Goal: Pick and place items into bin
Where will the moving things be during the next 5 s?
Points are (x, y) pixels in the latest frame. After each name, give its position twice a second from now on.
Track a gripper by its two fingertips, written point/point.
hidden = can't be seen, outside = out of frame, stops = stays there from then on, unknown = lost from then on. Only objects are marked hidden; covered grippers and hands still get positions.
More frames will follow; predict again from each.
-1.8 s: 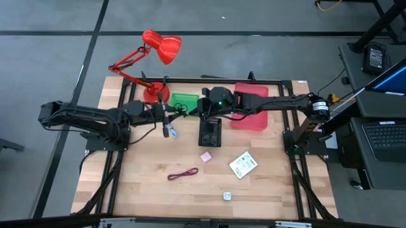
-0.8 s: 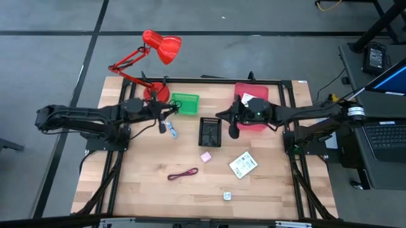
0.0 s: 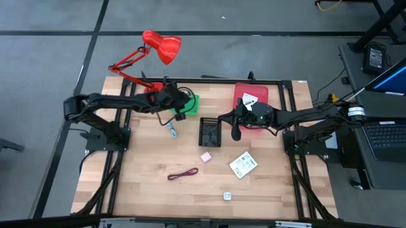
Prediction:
robot's left gripper: (188, 99)/(188, 100) (188, 100)/(188, 102) (187, 98)/(188, 102) (185, 100)/(186, 104) (181, 99)/(183, 104) (184, 101)/(185, 106) (181, 97)/(182, 103) (175, 115)/(175, 120) (172, 124)/(171, 129) (172, 127)/(169, 132) (171, 130)/(170, 131)

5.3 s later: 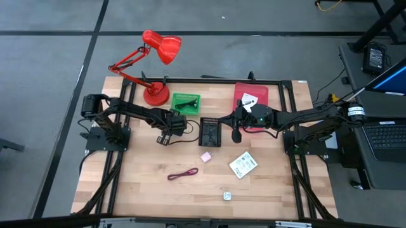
light blue coiled cable: hidden hidden (179, 125) (180, 115) (181, 106) (184, 101) (187, 102) (188, 103) stops
robot's left gripper: (171, 130)/(171, 131) (173, 131)/(173, 132) (177, 124)/(177, 126) (181, 117)/(181, 118) (180, 105)/(180, 106) (182, 102)/(182, 103) (183, 101)/(184, 102) (184, 104)/(184, 105) (184, 103)/(184, 106) (185, 99)/(185, 101) (181, 118)/(181, 118)
robot's right gripper: (218, 120)/(218, 120) (218, 120)/(218, 120) (218, 120)/(218, 120) (219, 120)/(219, 120) (219, 120)/(219, 120) (219, 120)/(219, 120) (218, 120)/(218, 120) (218, 120)/(218, 120) (218, 120)/(218, 120) (219, 120)/(219, 120) (221, 131)/(221, 131)

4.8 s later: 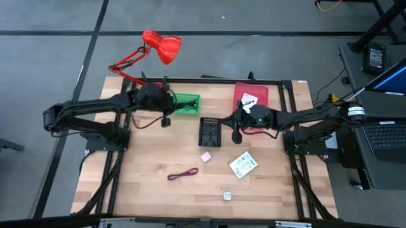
white and green charger: (227, 196) (227, 196) (227, 196) (227, 196) (227, 196) (227, 196) (227, 196) (227, 196) (227, 196) (227, 193) (227, 181)
robot's left gripper: (182, 109)/(182, 109) (179, 125)/(179, 125) (179, 128)/(179, 128) stops
robot's right gripper: (219, 122)/(219, 122) (225, 146)/(225, 146) (233, 169)/(233, 169) (234, 195)/(234, 195) (234, 203)/(235, 196) (231, 201)/(232, 188) (229, 202)/(229, 190) (226, 202)/(227, 191) (227, 200)/(227, 195) (226, 200)/(225, 194) (226, 185)/(225, 179)

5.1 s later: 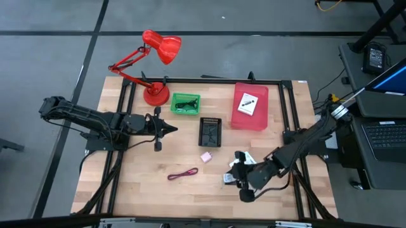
white and green charger: (228, 178) (223, 161) (217, 141) (214, 128) (213, 124) (211, 126) stops
robot's right gripper: (226, 183)/(225, 177) (220, 167)/(220, 161) (214, 145)/(215, 140) (213, 129)/(215, 125) (211, 127)/(212, 123) (210, 131)/(211, 127) (210, 131)/(211, 127) (209, 130)/(211, 124) (209, 130)/(211, 124) (207, 130)/(208, 123) (216, 134)/(217, 134)

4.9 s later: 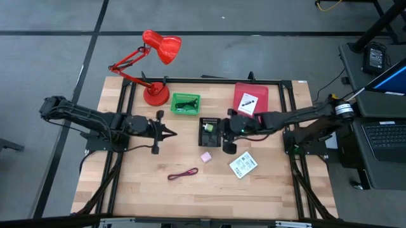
flat white printed package: (243, 165) (243, 165) (243, 165) (243, 165) (243, 165) (239, 164) (234, 163) stops
robot's left gripper: (177, 134)/(177, 134) (187, 141)/(187, 141) (208, 151)/(208, 152) (222, 157)/(222, 157) (225, 158)/(225, 158) (222, 160)/(222, 160) (217, 160)/(217, 160) (217, 163)/(217, 163) stops
robot's right gripper: (215, 134)/(215, 132) (227, 141)/(227, 141) (237, 143)/(237, 143) (251, 149)/(251, 149) (252, 161)/(252, 161) (246, 163)/(246, 163) (241, 160)/(241, 160) (236, 161)/(236, 161) (238, 158)/(238, 158) stops

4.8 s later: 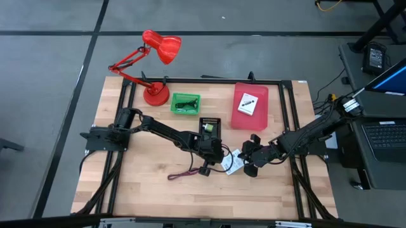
flat white printed package: (233, 161) (233, 161) (233, 161) (232, 162) (232, 162) (232, 162) (231, 161) (231, 161) (230, 162) (228, 164) (225, 165)
robot's left gripper: (220, 163)/(220, 163) (219, 164)/(219, 164) (217, 168)/(217, 168) (215, 168)/(215, 168) (214, 166)/(214, 166) (214, 167)/(214, 167) (214, 170)/(214, 170) (217, 170)/(216, 174) (219, 176)/(217, 181) (217, 175)/(215, 179) (216, 172)/(214, 176)

